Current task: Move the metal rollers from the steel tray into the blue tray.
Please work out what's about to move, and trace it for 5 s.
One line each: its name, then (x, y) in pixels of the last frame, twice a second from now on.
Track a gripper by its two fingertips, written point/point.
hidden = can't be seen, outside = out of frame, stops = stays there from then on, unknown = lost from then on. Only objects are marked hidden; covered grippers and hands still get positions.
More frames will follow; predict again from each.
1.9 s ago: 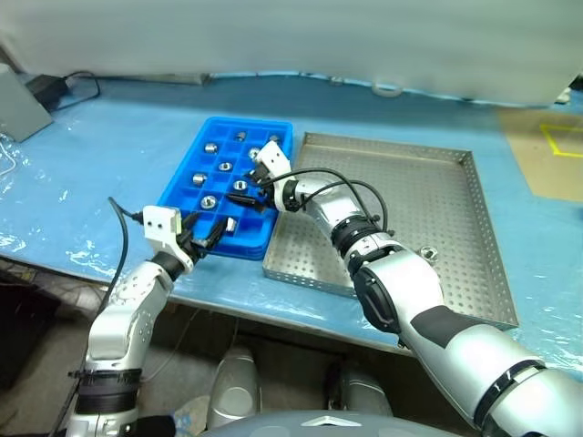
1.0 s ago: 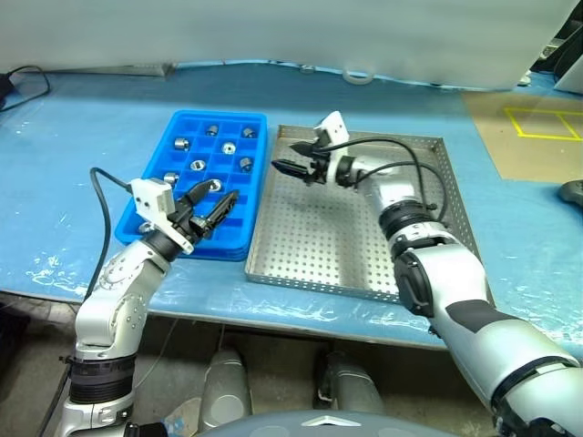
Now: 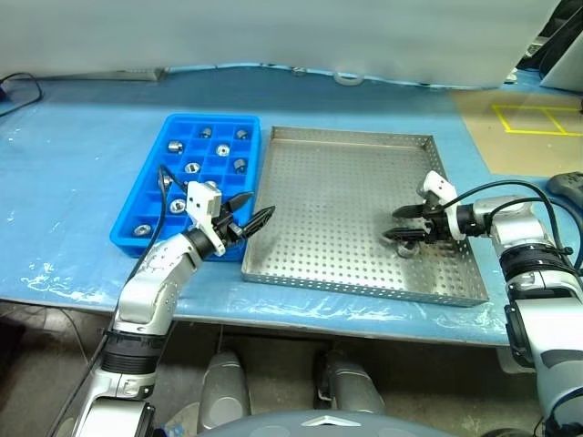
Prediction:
metal roller: (407, 247) (402, 243) (397, 238) (336, 208) (242, 196) (229, 191) (236, 191) (227, 203) (227, 208) (222, 210) (220, 210)
left gripper: (252, 192)/(275, 207) (256, 194)/(279, 208) (259, 195)/(282, 209) (217, 175)/(242, 181) (130, 169)/(159, 165) (111, 176)/(139, 171) (136, 175)/(164, 172) (143, 176)/(170, 174) (175, 187)/(203, 193) (198, 186)/(229, 201) (202, 185)/(235, 201)
right gripper: (392, 214)/(382, 234) (392, 220)/(384, 237) (393, 226)/(385, 241) (334, 199)/(328, 214) (242, 186)/(234, 206) (229, 182)/(221, 201) (239, 178)/(228, 197) (235, 178)/(221, 202) (256, 163)/(241, 189) (305, 168)/(285, 189) (312, 164)/(291, 183)

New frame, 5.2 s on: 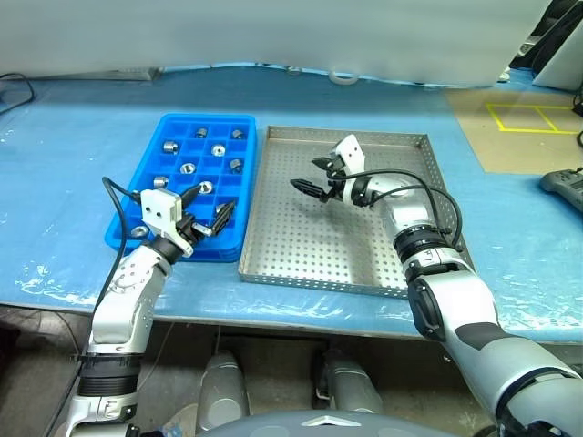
left gripper: (201, 185)/(235, 200) (210, 179)/(243, 196) (220, 175)/(252, 193) (224, 175)/(253, 191) (227, 177)/(251, 190) (234, 166)/(261, 185) (235, 172)/(260, 187) (234, 170)/(261, 187) (233, 168)/(263, 188) (236, 169)/(259, 182) (239, 169)/(256, 180)
right gripper: (311, 161)/(290, 180) (314, 162)/(292, 181) (318, 163)/(295, 182) (317, 162)/(297, 180) (315, 161)/(298, 177) (321, 157)/(298, 175) (322, 158)/(303, 173) (324, 157)/(303, 174) (325, 157)/(302, 175) (320, 158)/(303, 172) (317, 159)/(303, 171)

